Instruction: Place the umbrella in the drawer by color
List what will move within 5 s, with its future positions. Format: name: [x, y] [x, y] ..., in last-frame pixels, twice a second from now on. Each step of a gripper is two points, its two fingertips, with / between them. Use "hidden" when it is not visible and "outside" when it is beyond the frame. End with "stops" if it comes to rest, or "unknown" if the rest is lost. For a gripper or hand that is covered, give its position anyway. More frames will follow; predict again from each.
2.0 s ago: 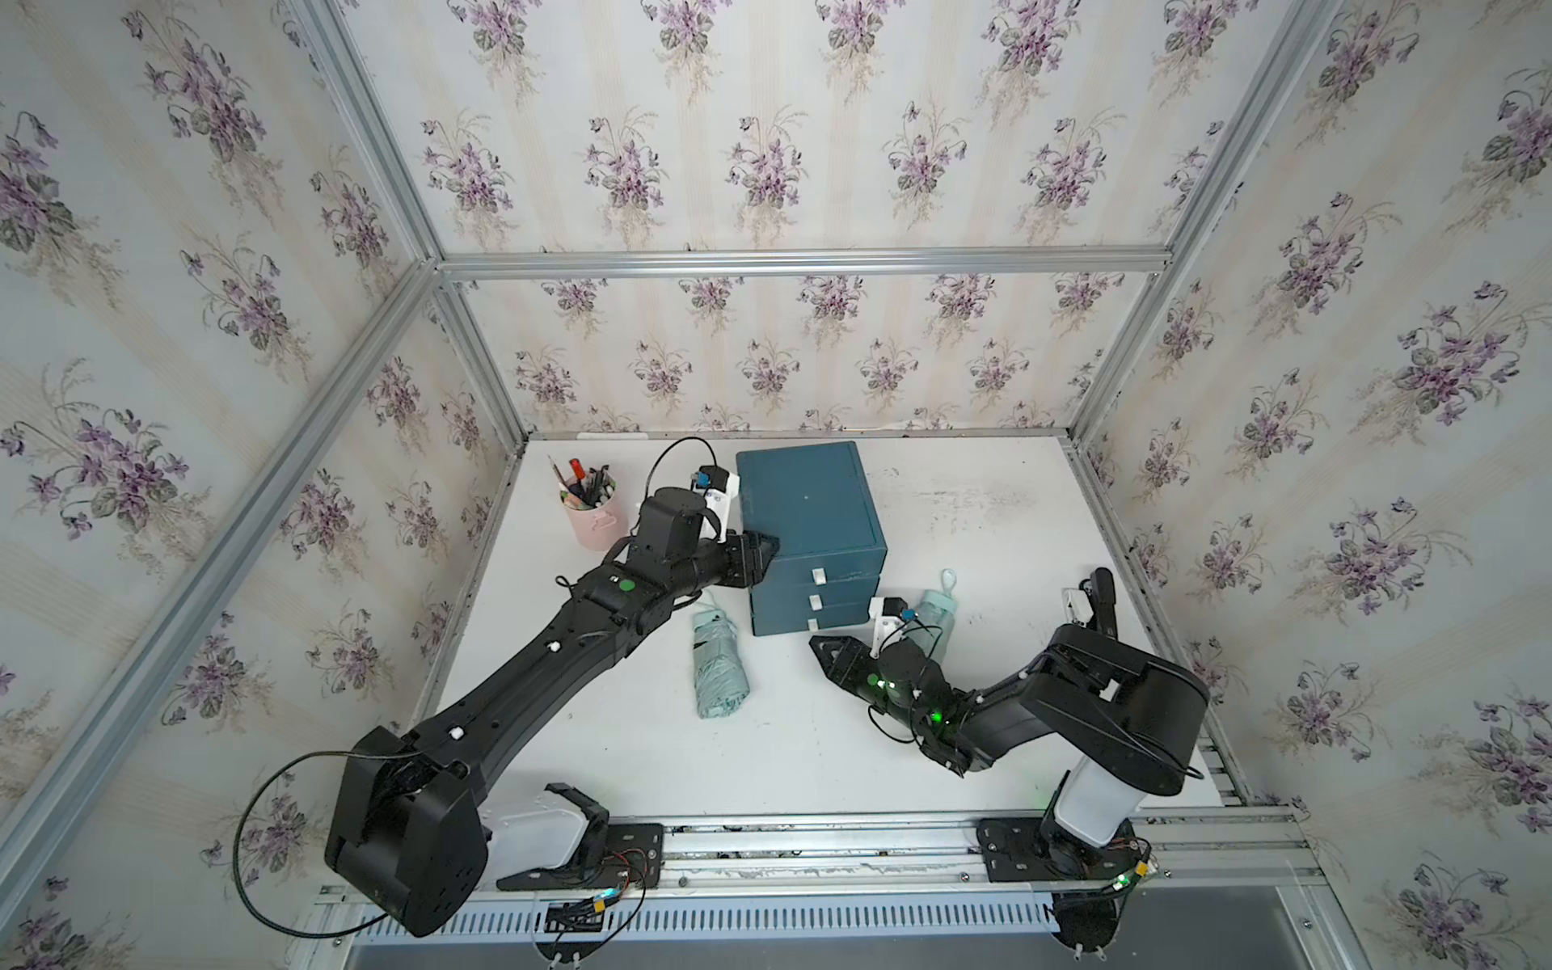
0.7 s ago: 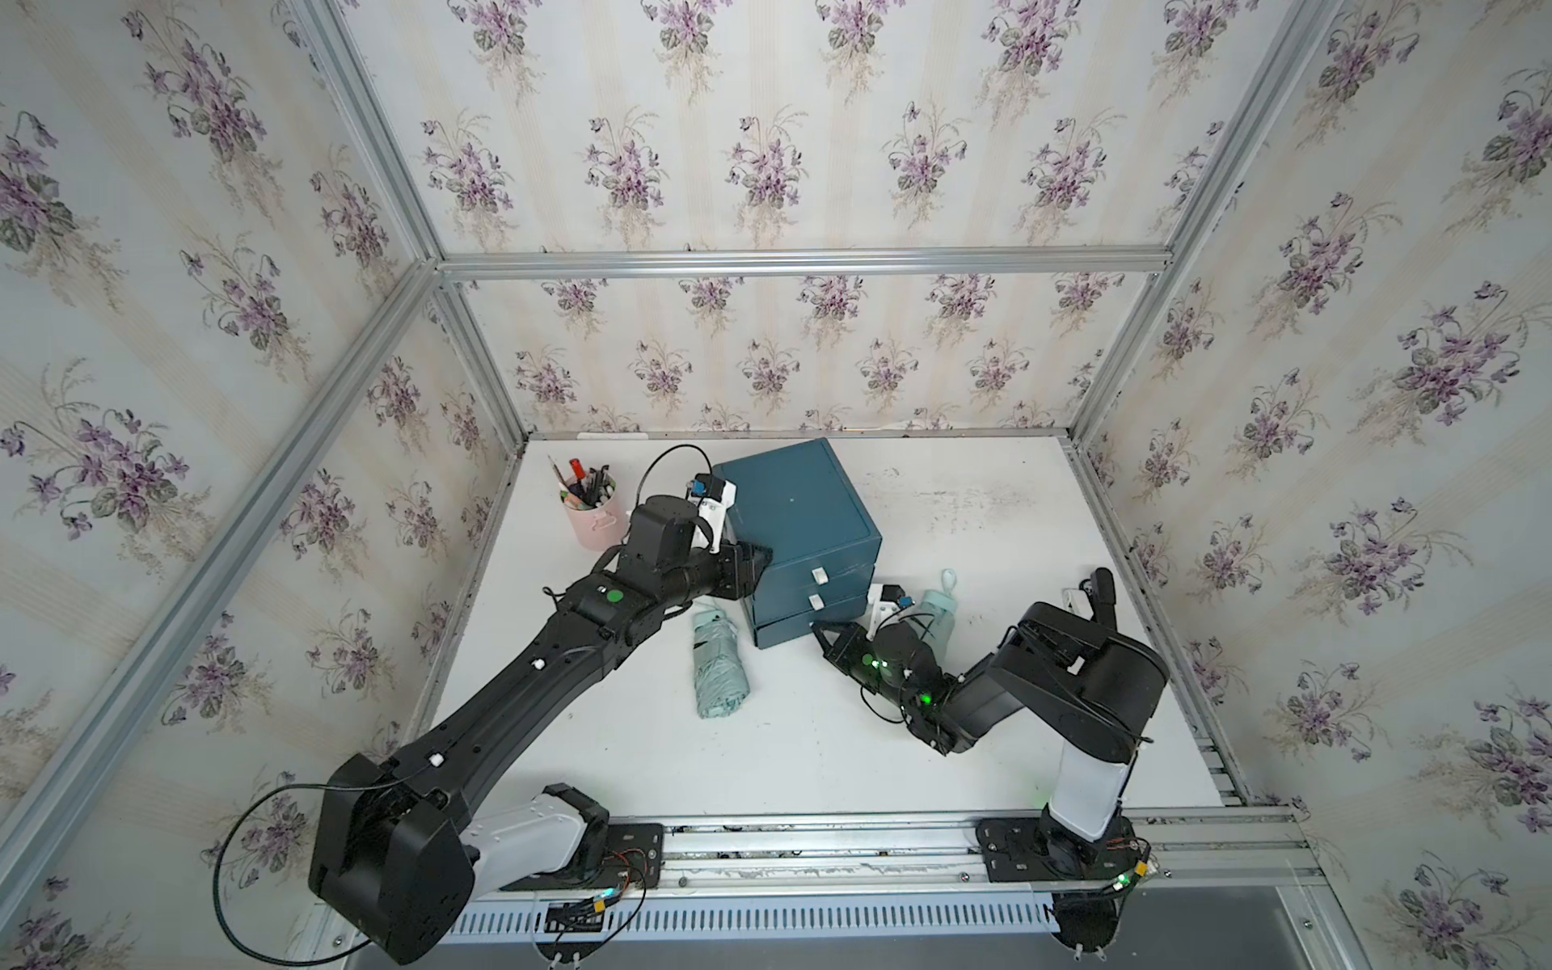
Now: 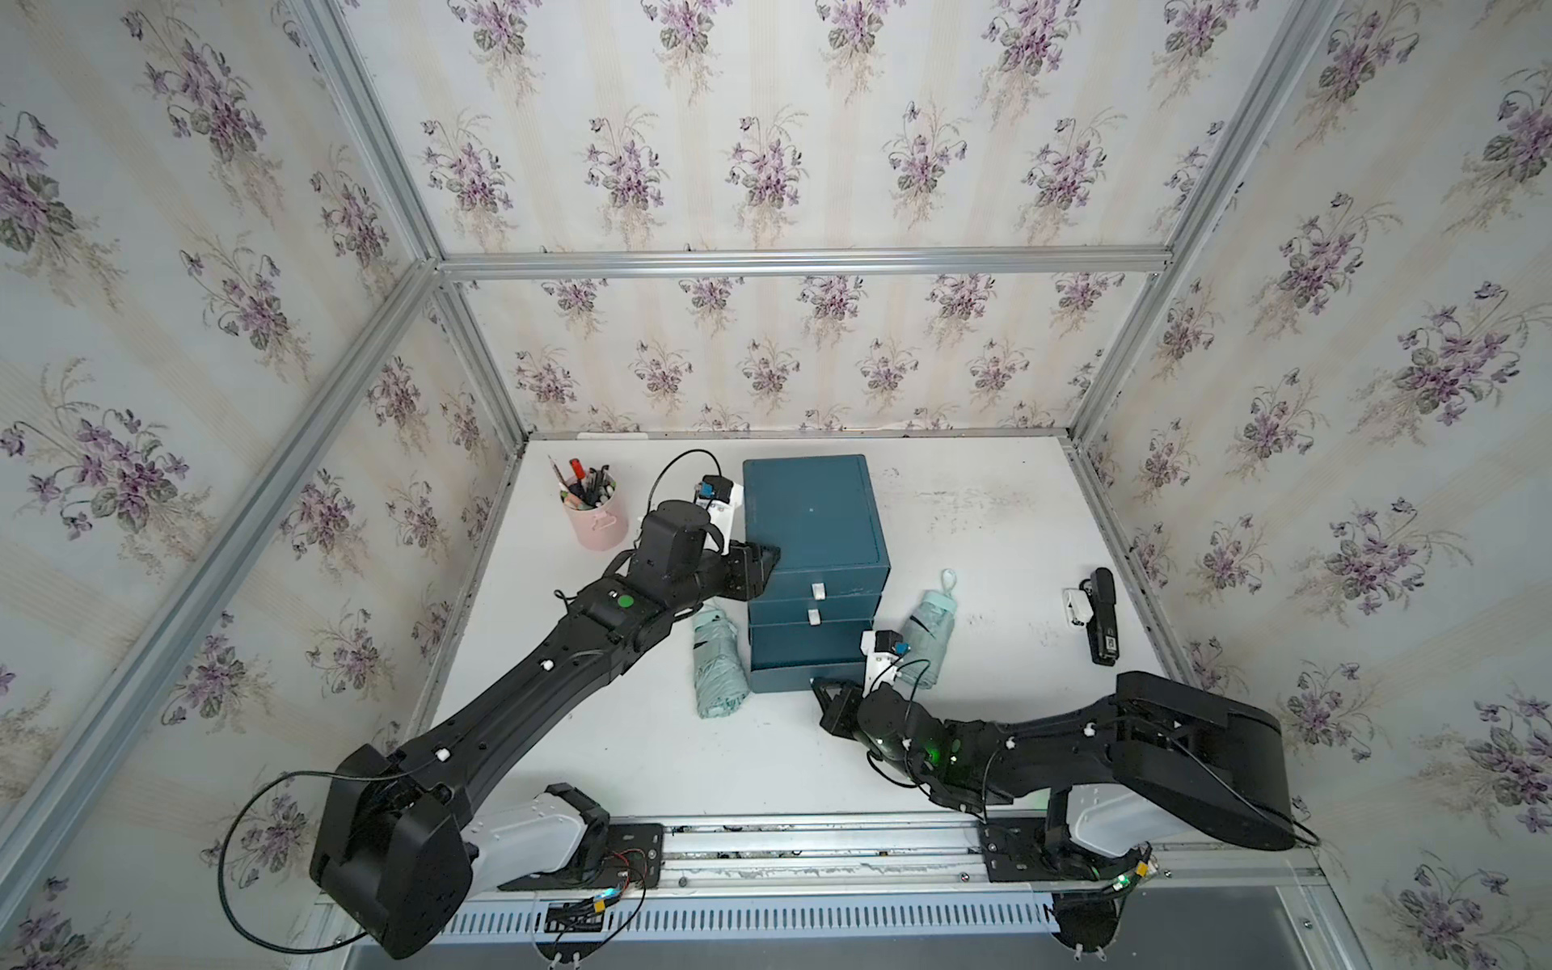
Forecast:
teal drawer: [812, 652] [822, 681] [829, 689] stops
mint umbrella with dark strap: [924, 635] [924, 635] [924, 635] [924, 635] [924, 635] [924, 635] [924, 635] [926, 635] [932, 633] [945, 622] [936, 606]
robot's left gripper: [748, 557]/[778, 561] [757, 556]/[784, 558] [767, 558]/[792, 559] [760, 562]/[793, 562] [731, 547]/[776, 553] [719, 625]/[756, 635] [750, 675]/[784, 688] [762, 663]/[800, 681] [763, 664]/[801, 681] [763, 652]/[810, 674] [800, 647]/[843, 676]
robot's right gripper: [814, 684]/[816, 685] [831, 735]/[833, 736] [836, 750]/[838, 751] [826, 756]/[849, 760] [928, 640]/[962, 659] [922, 645]/[970, 667] [909, 643]/[953, 667] [913, 645]/[938, 661] [932, 652]/[933, 652] [971, 622]/[975, 624] [951, 625]/[953, 625]

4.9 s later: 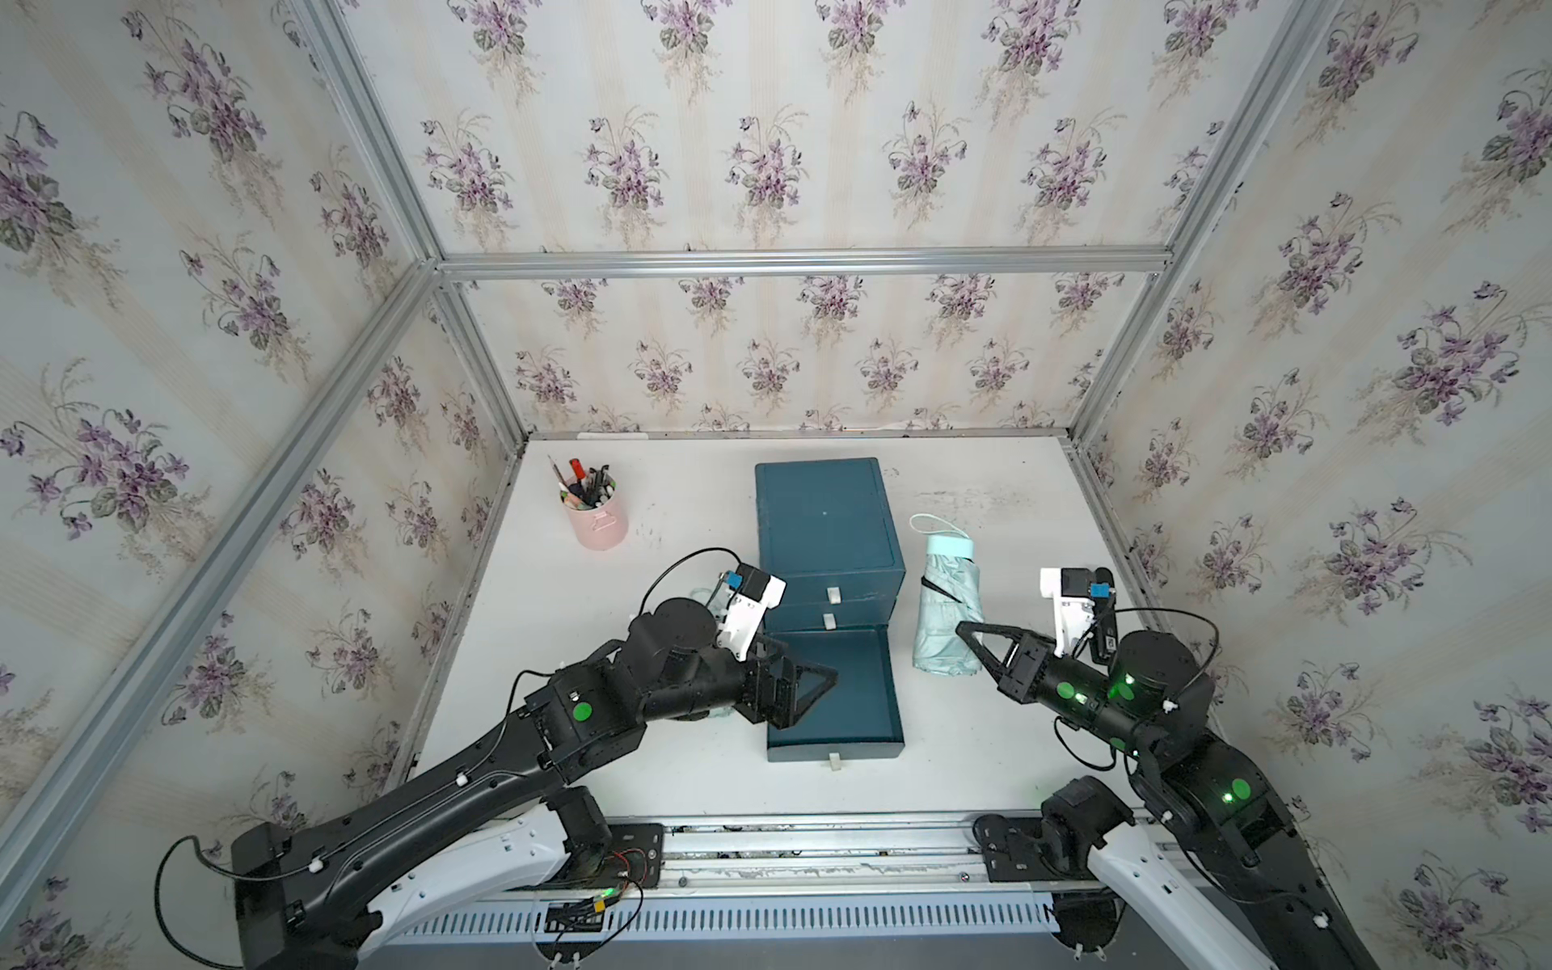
mint umbrella with dark strap: [948, 604] [889, 615] [842, 643] [823, 650] [814, 650] [824, 647] [843, 662] [832, 716] [826, 701] [807, 689] [801, 686]
robot's left gripper: [791, 649]/[835, 675] [829, 634]/[866, 656] [842, 634]/[856, 642] [829, 638]/[835, 641] [820, 639]/[823, 642] [814, 637]/[821, 644] [692, 596]/[749, 599] [711, 557]/[778, 564] [720, 551]/[782, 559] [732, 549]/[785, 555] [736, 552]/[785, 558]
robot's right gripper: [960, 627]/[963, 627] [909, 633]/[910, 632] [858, 662]/[860, 660] [849, 661]/[867, 654] [839, 698]/[847, 693] [840, 690]/[840, 690] [862, 713]/[865, 713] [852, 749]/[855, 750] [839, 729]/[842, 731] [816, 708]/[819, 710] [811, 705]/[815, 707]

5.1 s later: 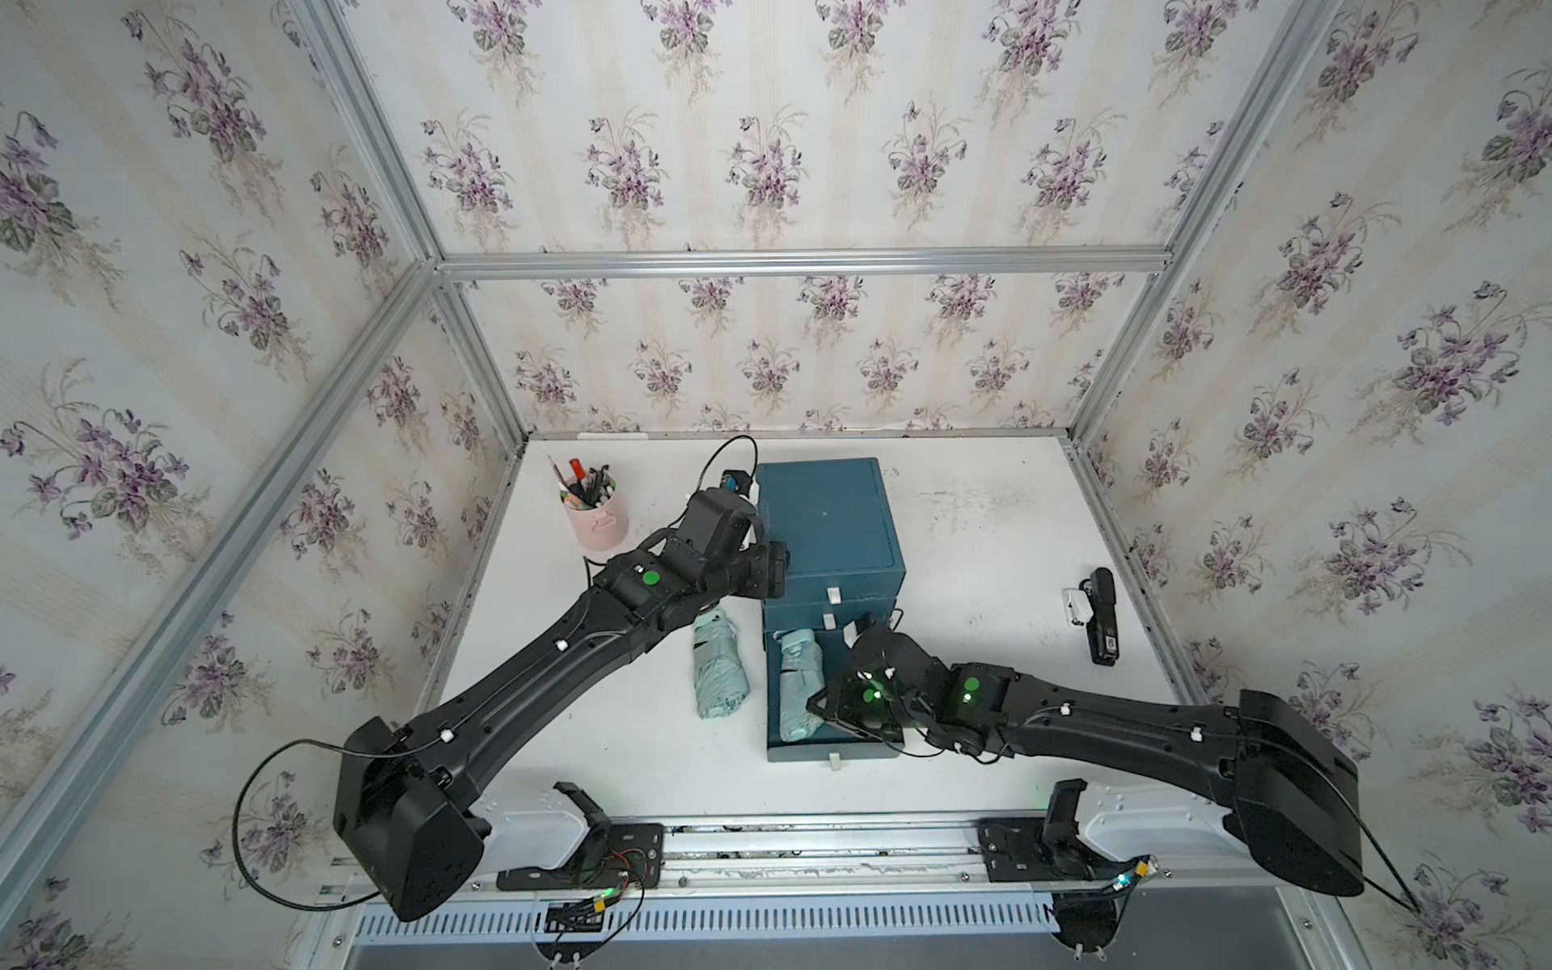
robot's left gripper: [737, 553]/[787, 559] [735, 559]/[784, 566] [709, 557]/[764, 563] [641, 673]/[688, 655] [679, 675]/[707, 653] [695, 671]/[717, 653] [706, 665]/[723, 651] [706, 658]/[715, 652] [701, 661]/[717, 650] [711, 659]/[732, 643] [714, 647]/[723, 641]

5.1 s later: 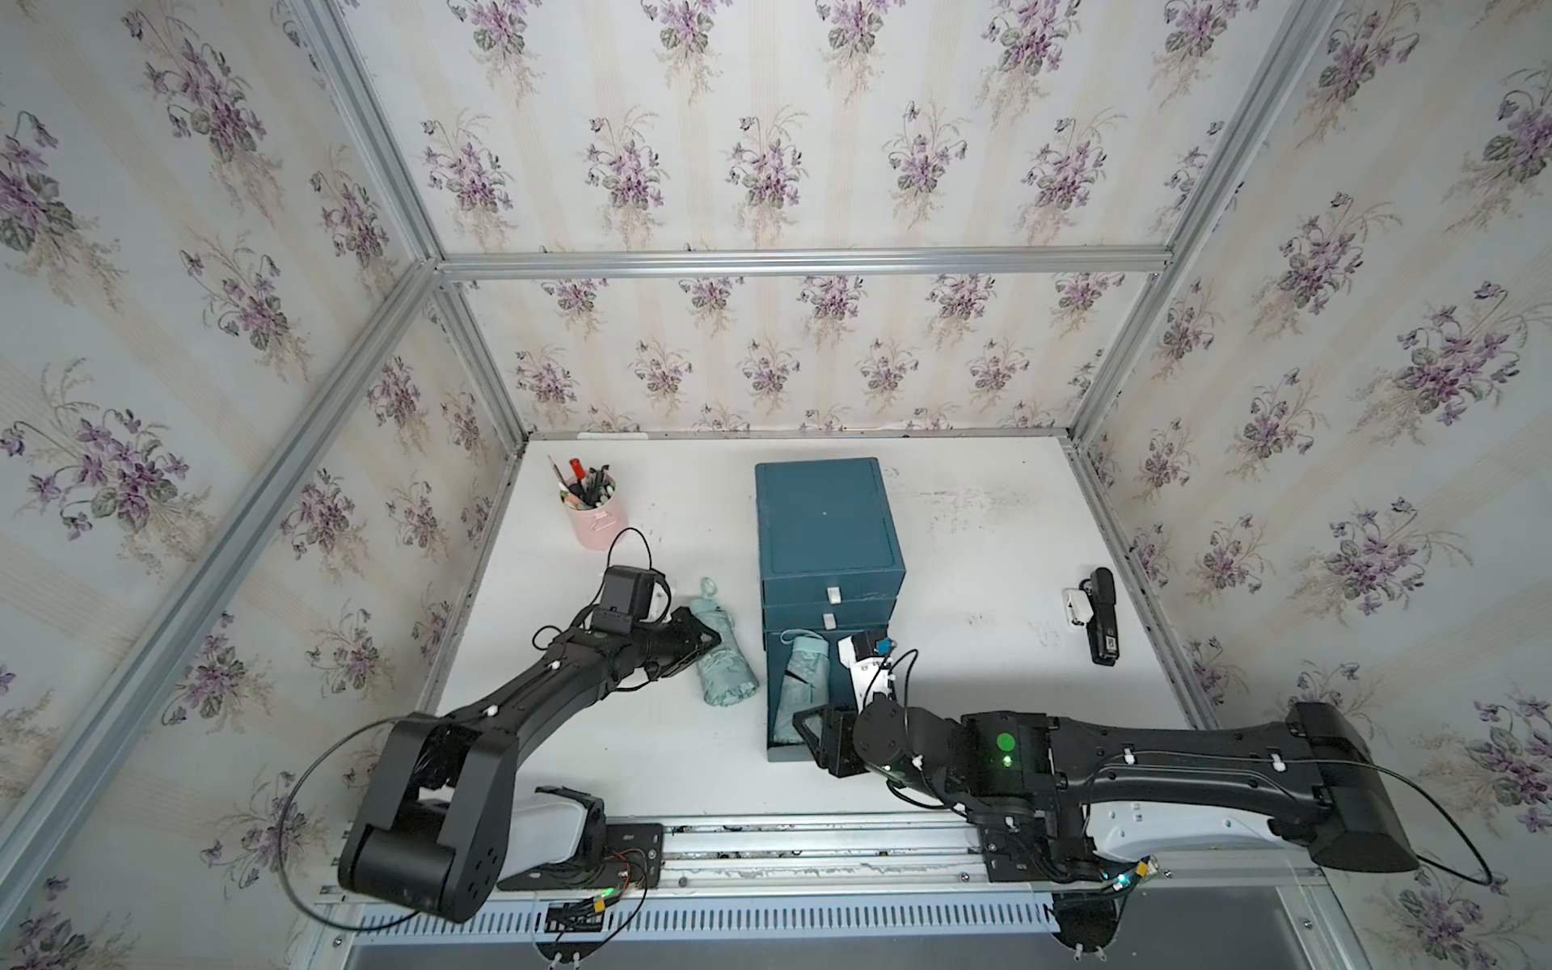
robot's right gripper: [795, 719]/[822, 716] [753, 670]/[786, 666] [734, 677]/[757, 671] [725, 684]/[747, 682] [713, 682]/[731, 683] [714, 688]/[721, 687] [703, 677]/[711, 677] [716, 666]/[743, 661] [724, 719]/[736, 714] [715, 723]/[722, 717] [707, 710]/[715, 707]

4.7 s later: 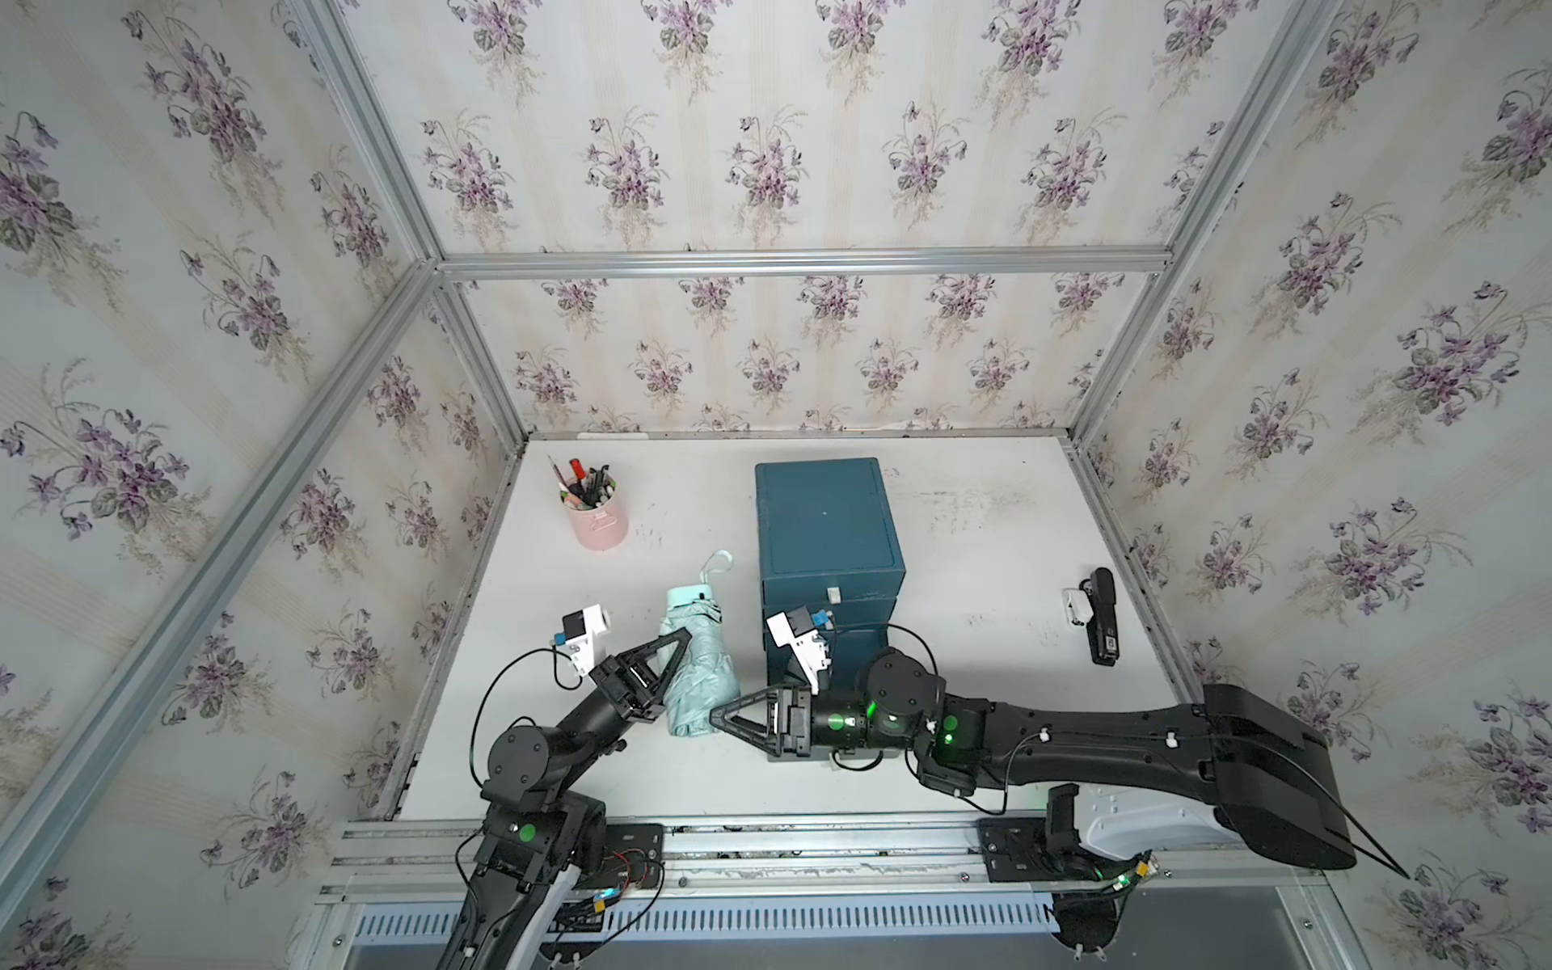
mint folded umbrella: [698, 662] [698, 660] [731, 648] [805, 676] [863, 710] [861, 717] [854, 702] [844, 694] [826, 689] [837, 684] [853, 681]
robot's left gripper: [692, 636]/[690, 635] [693, 635]/[692, 634] [697, 654]/[703, 643] [692, 627]/[732, 626] [723, 579]/[765, 580] [736, 560]/[784, 569] [744, 549]/[787, 556] stops
robot's right gripper: [712, 717]/[720, 711] [709, 710]/[714, 709] [733, 704]/[737, 703] [831, 718]/[836, 718] [877, 762]/[883, 764] [870, 761]/[876, 765] [861, 733]/[867, 738] [857, 721]/[863, 725] [834, 719]/[841, 723] [856, 707]/[862, 710] [849, 695]/[878, 705]

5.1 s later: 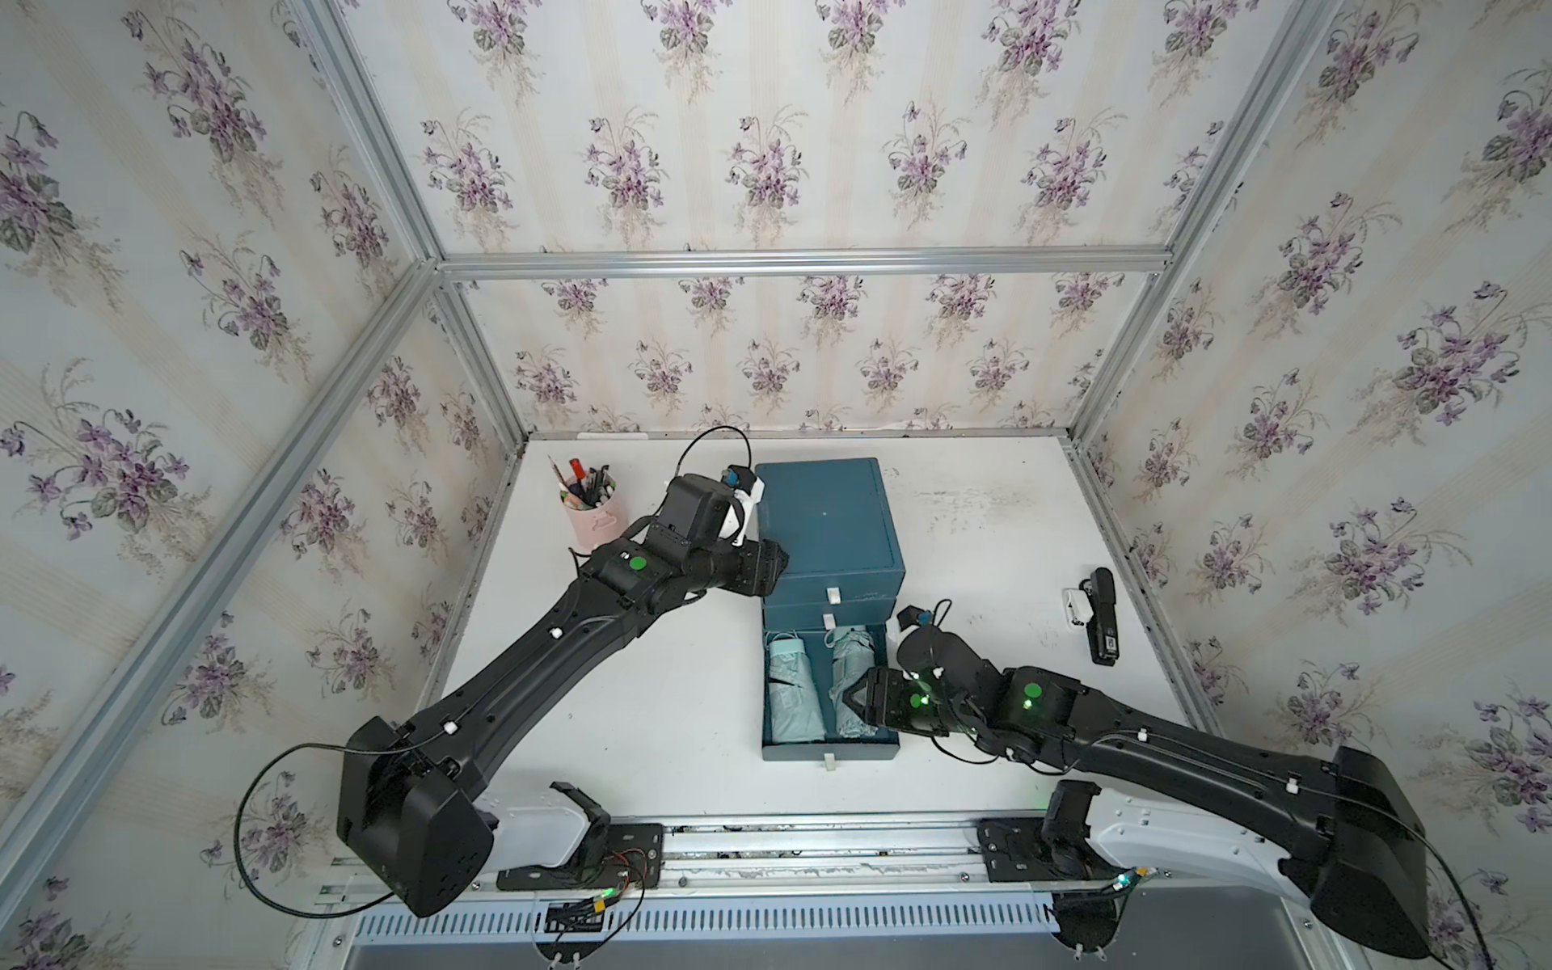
teal drawer: [827, 694] [827, 694] [827, 694] [826, 693] [824, 691] [827, 685] [829, 680] [832, 674] [828, 652] [825, 636] [824, 627]
mint umbrella with dark strap: [793, 689] [793, 689] [793, 689] [793, 689] [793, 689] [795, 682] [796, 676] [798, 669] [798, 645] [796, 632] hidden
mint folded umbrella: [854, 681] [859, 681] [861, 681] [860, 681] [858, 681] [859, 676] [860, 670] [861, 664] [859, 642] hidden hidden
robot's right gripper: [844, 699]/[875, 705] [839, 763]/[878, 757] [807, 792]/[850, 780] [807, 767]/[835, 761] [828, 760]/[830, 760] [837, 752]/[838, 752] [835, 731]/[836, 731] [825, 719]/[852, 716] [810, 681]/[840, 678] [796, 660]/[827, 655] [781, 652]/[812, 644]

